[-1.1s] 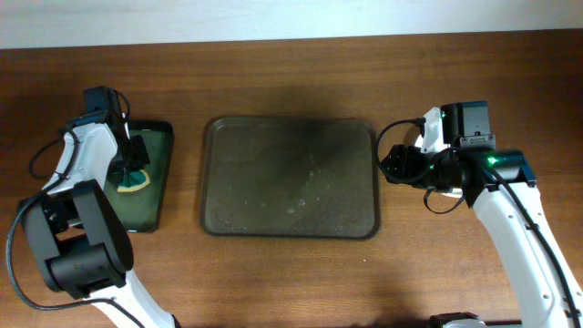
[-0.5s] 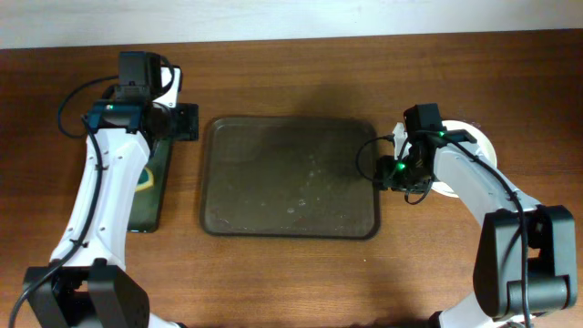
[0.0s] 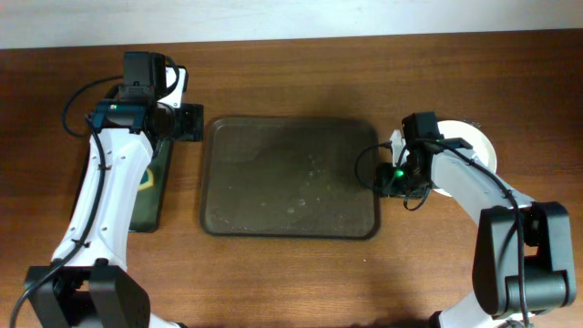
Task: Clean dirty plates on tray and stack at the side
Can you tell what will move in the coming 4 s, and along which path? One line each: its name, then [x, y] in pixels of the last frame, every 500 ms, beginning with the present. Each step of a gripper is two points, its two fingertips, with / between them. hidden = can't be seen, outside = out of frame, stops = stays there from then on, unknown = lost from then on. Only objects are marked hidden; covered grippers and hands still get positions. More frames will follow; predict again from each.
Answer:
robot's left gripper: [162, 121]/[198, 123] [162, 121]/[198, 123] [158, 120]/[204, 123] [158, 120]/[204, 123] [158, 120]/[204, 123] [158, 120]/[204, 123] [123, 130]/[179, 129] [142, 208]/[193, 207] [142, 208]/[193, 207]
robot's right gripper: [374, 189]/[392, 191] [376, 190]/[377, 190] [381, 144]/[423, 144] [414, 148]/[469, 141] [397, 192]/[446, 178] [388, 208]/[434, 193] stops

